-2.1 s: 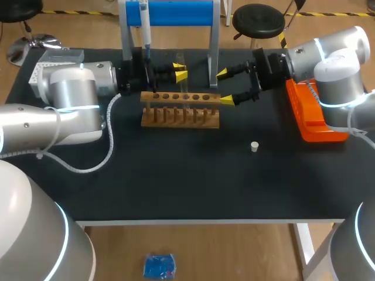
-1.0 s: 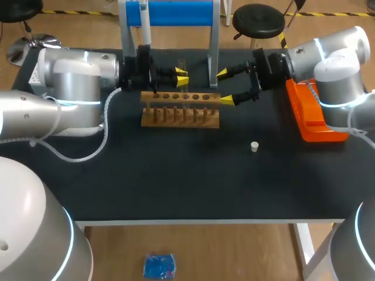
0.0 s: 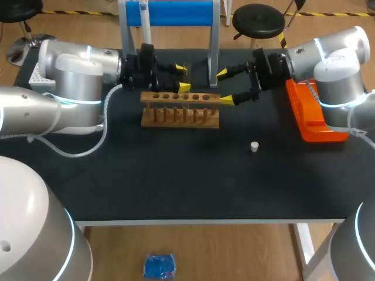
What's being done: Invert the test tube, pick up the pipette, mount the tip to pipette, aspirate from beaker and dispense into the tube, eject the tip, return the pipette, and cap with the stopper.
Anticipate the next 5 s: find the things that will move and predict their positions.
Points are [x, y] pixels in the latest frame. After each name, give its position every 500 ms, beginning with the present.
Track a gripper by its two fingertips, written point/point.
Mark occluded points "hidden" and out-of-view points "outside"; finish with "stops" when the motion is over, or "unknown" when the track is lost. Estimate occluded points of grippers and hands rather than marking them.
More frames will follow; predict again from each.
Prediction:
robot's left gripper: [187, 72]/[190, 85] [173, 60]/[178, 77] [137, 50]/[145, 68] [120, 53]/[130, 72] [92, 60]/[107, 75] [44, 71]/[65, 78] [35, 66]/[61, 70] [41, 67]/[68, 68] [43, 68]/[69, 68] [45, 68]/[65, 68] [47, 65]/[64, 65]

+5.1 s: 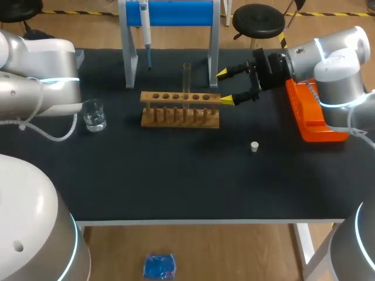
robot's left gripper: [47, 65]/[64, 65] [50, 63]/[63, 64] [51, 65]/[63, 65] [51, 65]/[63, 65] [52, 65]/[62, 66] [53, 66]/[62, 66] [56, 67]/[58, 67] [56, 67]/[58, 67] [55, 65]/[57, 65] [53, 59]/[55, 59] [52, 51]/[55, 51]

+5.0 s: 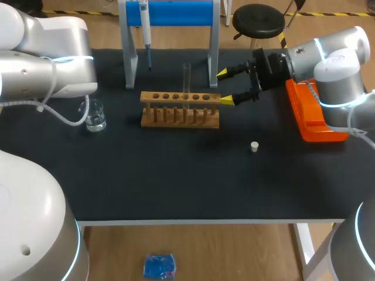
translucent blue pipette tip: hidden hidden hidden [129, 66] [134, 65] [141, 64] [146, 63] [147, 62] [155, 64] [164, 63] [167, 66]
robot's left gripper: [52, 51]/[55, 51] [60, 42]/[63, 43] [94, 40]/[96, 41] [120, 50]/[122, 51] [136, 56]/[137, 58] [146, 57]/[148, 59] [150, 53]/[151, 54] [150, 51]/[151, 53] [161, 53]/[161, 55] [170, 53]/[170, 55] [172, 58]/[173, 60]

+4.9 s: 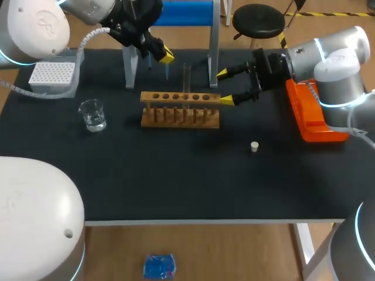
translucent blue pipette tip: [167, 66] [169, 69] [169, 69] [169, 69] [169, 69] [169, 69] [169, 69] [169, 69] [169, 69] [175, 70] [205, 72]
robot's left gripper: [172, 57]/[172, 59] [173, 60]/[174, 62] [173, 61]/[174, 63] [173, 61]/[174, 63] [173, 61]/[174, 63] [173, 61]/[174, 63] [173, 61]/[174, 63] [173, 61]/[174, 63] [173, 61]/[174, 63] [173, 61]/[174, 63] [171, 54]/[176, 70]
robot's right gripper: [219, 101]/[215, 80] [219, 101]/[215, 80] [220, 97]/[215, 75] [227, 93]/[222, 69] [203, 94]/[202, 70] [180, 89]/[179, 66] [170, 85]/[169, 63] [164, 83]/[162, 62] [160, 75]/[160, 69] [160, 73]/[160, 72] [170, 74]/[170, 73]

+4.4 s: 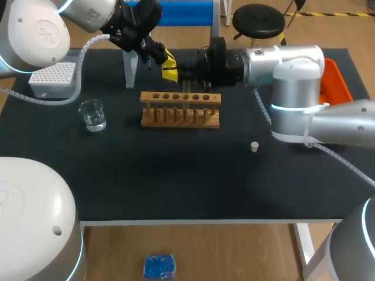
translucent blue pipette tip: [169, 69] [199, 72] [229, 74] [258, 77] [275, 88] [281, 94] stops
robot's left gripper: [173, 61]/[174, 63] [171, 55]/[176, 68] [170, 51]/[177, 73] [170, 51]/[177, 73] [170, 51]/[177, 73] [170, 51]/[177, 73] [170, 51]/[177, 73] [168, 50]/[176, 71] [131, 36]/[145, 51] [113, 23]/[134, 33] [123, 15]/[149, 24]
robot's right gripper: [160, 73]/[160, 72] [165, 74]/[165, 73] [205, 73]/[205, 72] [249, 80]/[249, 78] [271, 93]/[270, 91] [271, 98]/[270, 97] stops

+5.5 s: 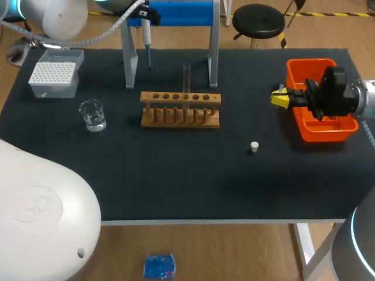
robot's left gripper: [128, 15]/[155, 22] [131, 14]/[159, 19] [133, 15]/[161, 18] [134, 14]/[163, 16] [135, 16]/[162, 17] [135, 16]/[162, 17] [133, 14]/[160, 15] [131, 11]/[158, 12] [130, 11]/[157, 12] [133, 12]/[153, 12] [140, 12]/[147, 12]

